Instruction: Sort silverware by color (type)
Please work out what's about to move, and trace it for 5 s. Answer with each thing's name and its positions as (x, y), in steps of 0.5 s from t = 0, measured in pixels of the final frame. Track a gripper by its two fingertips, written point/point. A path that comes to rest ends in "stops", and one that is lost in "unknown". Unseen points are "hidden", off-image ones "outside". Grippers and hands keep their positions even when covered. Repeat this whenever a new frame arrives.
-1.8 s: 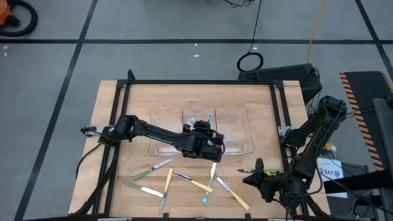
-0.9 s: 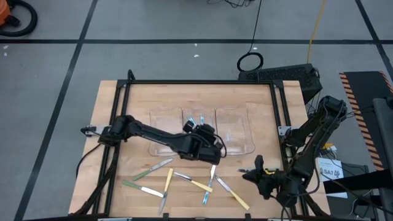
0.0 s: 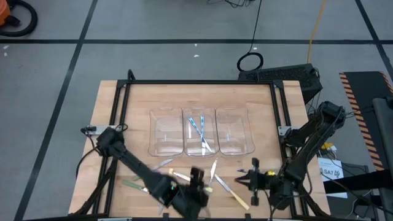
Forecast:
yellow-handled knife: (193, 182) (193, 182) (193, 182) (194, 179) (194, 179) (193, 179) (202, 168) (211, 156) (220, 141) (230, 125) (235, 124)
robot's left gripper: (209, 186)/(207, 194) (201, 197)/(199, 205) (194, 202)/(191, 210) (187, 198)/(185, 206) (189, 196)/(187, 204) (191, 200)/(189, 208) stops
robot's right gripper: (234, 182)/(234, 181) (211, 198)/(212, 193) (202, 190)/(204, 184) (201, 186)/(203, 180) (201, 183)/(202, 180) (201, 183)/(202, 180) (208, 181)/(208, 178) (214, 170)/(216, 167) (228, 146)/(230, 143) (237, 134)/(240, 132) (241, 134)/(243, 132)

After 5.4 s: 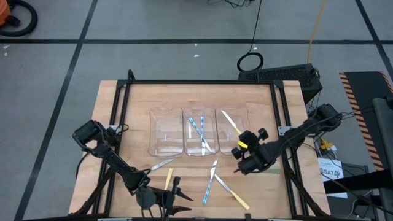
yellow-handled knife: (235, 126) (235, 128) (235, 131) (236, 134) stops
robot's left gripper: (194, 201)/(192, 210) (194, 201)/(192, 209) (193, 201)/(191, 209) (193, 200)/(191, 208) (192, 198)/(190, 206) (193, 195)/(191, 203) (192, 193)/(191, 201) stops
robot's right gripper: (239, 135)/(242, 133) (239, 134)/(242, 133) (237, 135)/(241, 132) (227, 157)/(231, 152) (234, 191)/(236, 184) (236, 204)/(238, 198) (236, 204)/(238, 198) (239, 209)/(242, 204) (242, 205)/(246, 201) (246, 203)/(249, 199) (246, 201)/(248, 199)

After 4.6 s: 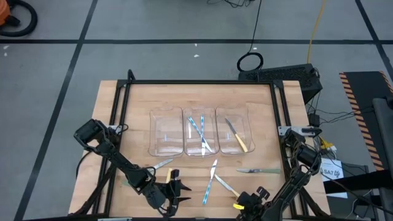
yellow-handled knife: (233, 191) (232, 190) (230, 191) (227, 188) (222, 177) (210, 157) (220, 140) (231, 129) (237, 123) (236, 124) (236, 129)
robot's left gripper: (191, 191)/(191, 198) (191, 190)/(190, 198) (191, 190)/(190, 198) (192, 188)/(191, 196) (195, 181)/(195, 189) stops
robot's right gripper: (246, 203)/(249, 199) (246, 201)/(248, 199) (243, 201)/(245, 198) (238, 199)/(240, 196) (232, 185)/(234, 182) (222, 163)/(225, 160) (227, 144)/(229, 142) (239, 136)/(242, 133) (242, 134)/(244, 132) (241, 136)/(243, 135) (241, 138)/(244, 136)

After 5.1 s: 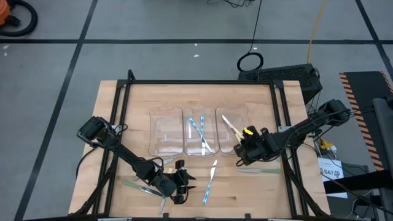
yellow-handled knife: (166, 191) (166, 191) (166, 191) (166, 191) (166, 190) (165, 188) (164, 187) (164, 187) (164, 187) (169, 193) (174, 194)
robot's left gripper: (196, 180)/(196, 187) (196, 179)/(196, 187) (192, 182)/(192, 189) (187, 182)/(187, 189) (173, 179)/(175, 185) (170, 177)/(173, 182) (167, 173)/(171, 178) (170, 174)/(173, 178) (174, 177)/(174, 179) (182, 192)/(183, 195) (186, 191)/(186, 194)
robot's right gripper: (241, 138)/(244, 136) (240, 137)/(243, 135) (231, 145)/(234, 141) (233, 163)/(235, 159) (233, 166)/(235, 161) (233, 166)/(235, 161) (233, 166)/(235, 161) (233, 166)/(235, 162) (233, 166)/(234, 162) (226, 176)/(227, 171) (219, 191)/(219, 186)

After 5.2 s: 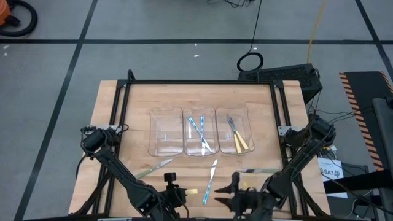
yellow-handled knife: (174, 193) (177, 194) (178, 193) (179, 193) (181, 193) (183, 192) (191, 190) (205, 168) (218, 148) (229, 133) (233, 128)
robot's left gripper: (186, 190)/(187, 194) (189, 191)/(190, 194) (191, 191)/(191, 194) (191, 191)/(192, 194) (193, 187)/(194, 194) (192, 184)/(194, 197) (184, 194)/(186, 208) (184, 192)/(187, 206) stops
robot's right gripper: (214, 198)/(214, 191) (201, 201)/(201, 189) (196, 198)/(196, 188) (196, 194)/(196, 190) (196, 193)/(196, 189) (197, 193)/(197, 189) (207, 195)/(207, 191) (223, 177)/(224, 173) (233, 148)/(234, 144) (243, 136)/(245, 133) (242, 128)/(244, 125)

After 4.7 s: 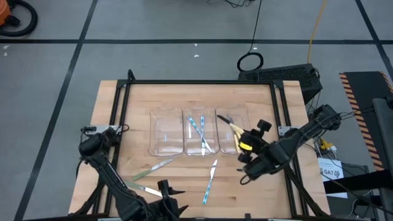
yellow-handled knife: (234, 126) (232, 129) (231, 132) stops
robot's left gripper: (186, 192)/(189, 205) (187, 192)/(189, 205) (190, 187)/(193, 200) (191, 186)/(194, 199) (189, 188)/(193, 201) (187, 192)/(190, 205) (192, 187)/(193, 200) stops
robot's right gripper: (242, 132)/(244, 129) (244, 128)/(245, 126) (246, 131)/(248, 128) (245, 135)/(251, 129) (238, 154)/(243, 146) (236, 195)/(238, 185) (235, 194)/(238, 185) (268, 177)/(270, 169) (268, 175)/(268, 167) (267, 174)/(267, 170) (264, 177)/(265, 176)

